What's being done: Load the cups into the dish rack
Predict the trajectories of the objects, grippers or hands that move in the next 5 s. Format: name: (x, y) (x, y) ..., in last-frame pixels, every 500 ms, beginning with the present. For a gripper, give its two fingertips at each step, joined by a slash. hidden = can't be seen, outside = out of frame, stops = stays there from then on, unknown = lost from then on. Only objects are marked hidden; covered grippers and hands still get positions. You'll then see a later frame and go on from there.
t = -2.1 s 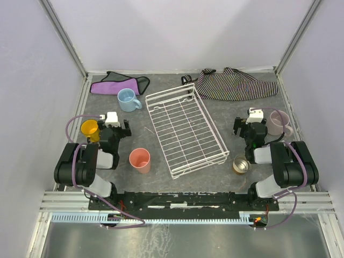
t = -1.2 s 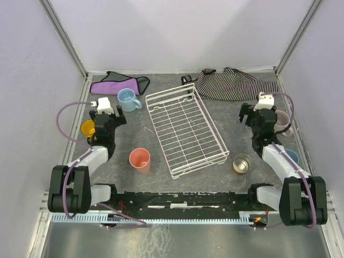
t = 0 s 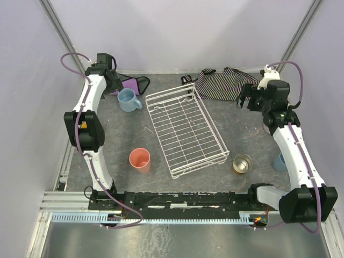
light blue mug: (128, 100) (128, 100) (129, 100) (129, 99) (129, 94) (137, 81) (145, 80) (150, 87) (149, 85) (149, 83) (155, 84)
robot's left gripper: (105, 98)/(118, 92) (109, 101)/(119, 97) (112, 102)/(120, 98) (120, 103)/(121, 102) (120, 105)/(122, 104) (129, 76)/(130, 75) (144, 70)/(144, 71) (148, 78)/(148, 78) (143, 75)/(144, 76) (145, 79)/(146, 79) (148, 78)/(149, 78)
robot's right gripper: (237, 99)/(256, 100) (237, 97)/(255, 98) (237, 95)/(255, 96) (233, 92)/(251, 93) (216, 92)/(227, 96) (197, 90)/(197, 99) (176, 107)/(176, 114) (165, 105)/(166, 111) (161, 105)/(163, 111) (170, 100)/(168, 105) (167, 99)/(165, 106)

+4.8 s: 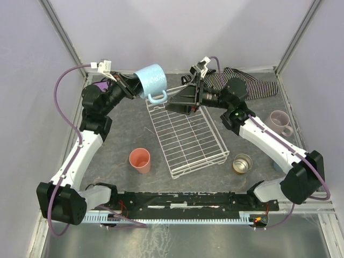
light blue mug: (152, 82) (161, 87) (160, 86) (159, 85) (162, 84) (174, 83) (185, 88) (187, 94) stops
robot's left gripper: (146, 78)/(147, 78) (157, 82)/(158, 82) (155, 82)/(156, 82) (155, 81)/(156, 81) (153, 82)/(160, 82) (147, 86)/(159, 86) (141, 94)/(153, 92) (139, 96)/(152, 94) stops
robot's right gripper: (168, 100)/(166, 107) (160, 101)/(160, 108) (158, 100)/(158, 105) (156, 102)/(156, 103) (156, 104)/(156, 106) (168, 99)/(169, 100) (184, 101)/(186, 102) (191, 111)/(194, 110) (188, 104)/(190, 104) (186, 104)/(189, 104) (184, 106)/(187, 106)

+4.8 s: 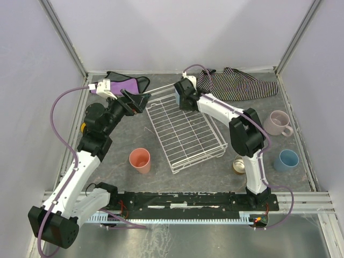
pale pink mug: (278, 123) (278, 123) (278, 123) (278, 123) (278, 123) (278, 123) (278, 123) (278, 123) (277, 122) (273, 123) (265, 107)
robot's left gripper: (137, 96)/(149, 94) (137, 95)/(149, 93) (137, 98)/(149, 96) (140, 102)/(153, 99) (150, 105)/(162, 102) (151, 106)/(163, 103) (153, 106)/(165, 103) (154, 104)/(165, 100) (153, 103)/(165, 99) (153, 104)/(165, 100) (164, 101)/(170, 104)
robot's right gripper: (185, 107)/(188, 106) (184, 106)/(186, 106) (181, 106)/(190, 106) (195, 104)/(206, 104) (249, 106)/(260, 110) (265, 115)/(275, 120) (268, 112)/(277, 117) (265, 114)/(274, 118) (264, 116)/(269, 119) (265, 118)/(266, 118) (260, 98)/(261, 99)

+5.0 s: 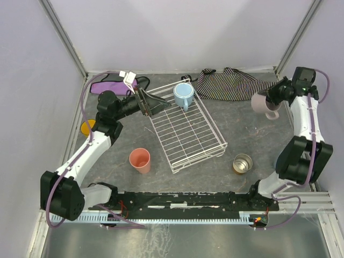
pale pink mug: (264, 105) (240, 85) (225, 65) (222, 58) (220, 61) (216, 64) (215, 64) (216, 62) (216, 60) (217, 60) (219, 62)
robot's left gripper: (166, 100)/(171, 104) (182, 103)/(184, 111) (192, 99)/(189, 107) (197, 90)/(191, 98) (209, 85)/(204, 93) (215, 80)/(211, 88) (221, 80)/(218, 85) (221, 79)/(220, 82) (222, 78)/(221, 80) stops
robot's right gripper: (260, 94)/(261, 95) (240, 74)/(239, 75) (232, 48)/(231, 49) (231, 41)/(230, 42) (226, 47)/(225, 48) (222, 52)/(221, 53) (222, 49)/(221, 50) (222, 46)/(220, 47) (222, 44)/(220, 46) (222, 45)/(220, 46) (222, 44)/(215, 54)

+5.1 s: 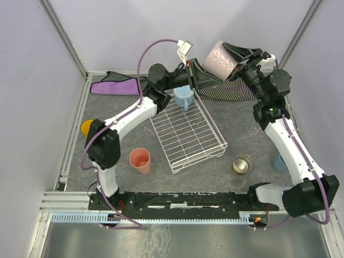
pale pink mug: (219, 63) (216, 66) (198, 62) (179, 70) (161, 85) (155, 94) (158, 97) (164, 98) (160, 99) (162, 99) (164, 99)
robot's left gripper: (223, 81)/(223, 82) (216, 82)/(217, 83) (201, 78)/(201, 79) (182, 86)/(183, 87) (158, 102)/(161, 102) (154, 108)/(157, 108) (156, 109)/(159, 108) (162, 109)/(165, 109) (159, 112)/(162, 112) (160, 111)/(163, 111) (160, 110)/(165, 110)
robot's right gripper: (222, 44)/(214, 55) (220, 47)/(212, 59) (218, 57)/(211, 69) (226, 67)/(221, 79) (226, 76)/(225, 87) (226, 75)/(225, 86) stops

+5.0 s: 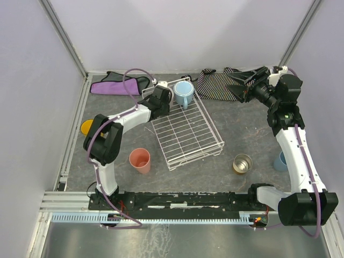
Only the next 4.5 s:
yellow mug with black handle: (92, 132) (92, 132) (92, 132) (92, 132) (92, 132) (92, 132) (92, 132) (96, 126) (104, 117) (114, 96)
robot's left gripper: (160, 110)/(166, 110) (156, 108)/(166, 108) (152, 109)/(162, 108) (128, 111)/(138, 108) (103, 117)/(112, 113) (93, 122)/(103, 119) (95, 127)/(103, 124) (98, 130)/(103, 128) (107, 127)/(108, 126) (117, 88)/(117, 87)
robot's right gripper: (229, 74)/(227, 85) (229, 74)/(227, 85) (228, 75)/(227, 85) (222, 73)/(222, 83) (213, 78)/(213, 87) (211, 78)/(211, 87) (210, 77)/(210, 86) (209, 77)/(209, 86) (208, 79)/(209, 88) (199, 81)/(199, 88)

